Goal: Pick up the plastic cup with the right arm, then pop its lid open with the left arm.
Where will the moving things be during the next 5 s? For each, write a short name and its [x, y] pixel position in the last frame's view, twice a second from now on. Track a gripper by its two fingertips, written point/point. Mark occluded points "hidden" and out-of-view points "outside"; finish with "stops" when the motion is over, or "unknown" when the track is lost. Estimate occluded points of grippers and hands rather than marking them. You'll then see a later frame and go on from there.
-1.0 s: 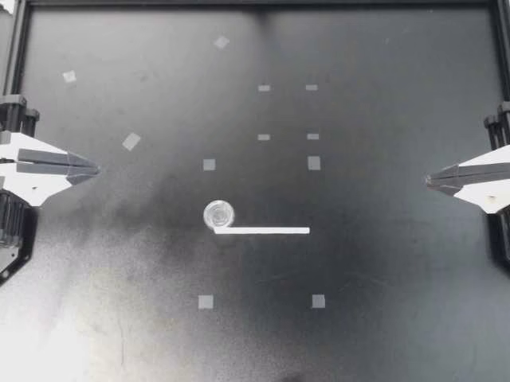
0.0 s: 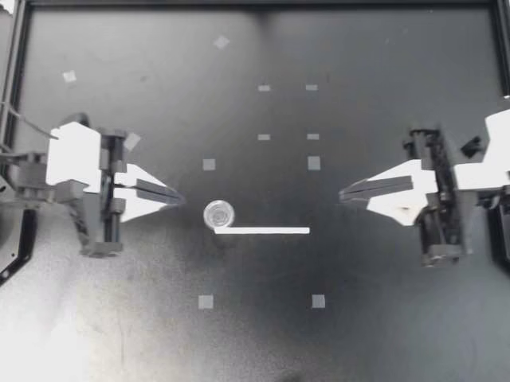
clear round plastic lid: [218, 213] [218, 213] [218, 213] [218, 213] [218, 213] [218, 213] [218, 213] [218, 213] [214, 215] [207, 216] [212, 212]
robot's left gripper: [175, 199]/[175, 199] [195, 213]/[195, 213] [202, 216]/[202, 216] [201, 207]/[201, 207] [198, 208]/[198, 208] [198, 207]/[198, 207] [198, 207]/[198, 207] [200, 207]/[200, 207] stops
robot's right gripper: [351, 194]/[350, 191] [299, 226]/[298, 195] [262, 233]/[268, 188] [251, 232]/[259, 189] [247, 237]/[255, 195] [238, 238]/[246, 196] [232, 240]/[241, 198] [226, 238]/[235, 196] [227, 238]/[236, 197] [225, 238]/[234, 196] [222, 233]/[228, 203]

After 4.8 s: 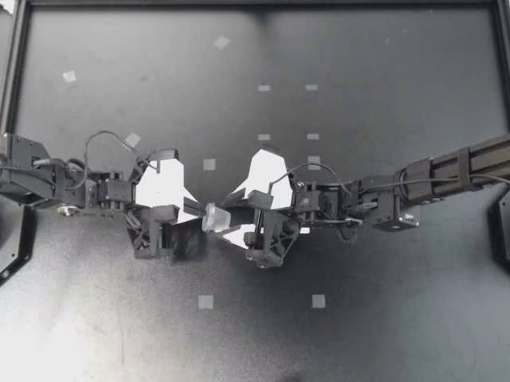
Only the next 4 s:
clear plastic cup: [218, 218] [228, 208] [237, 198] [246, 191] [248, 199] [252, 212] [259, 216] stops
clear round plastic lid: [208, 216] [219, 206] [230, 196] [239, 189] [245, 197] [273, 161] [289, 134] stops
robot's left gripper: [200, 211]/[200, 211] [200, 212]/[200, 212] [191, 192]/[191, 199] [184, 178]/[178, 197] [224, 202]/[212, 203] [214, 180]/[192, 195] [199, 174]/[194, 228] stops
robot's right gripper: [220, 236]/[228, 197] [223, 230]/[228, 208] [240, 224]/[243, 204] [257, 201]/[257, 180] [259, 211]/[258, 191] [261, 241]/[260, 223] [268, 229]/[266, 209] stops

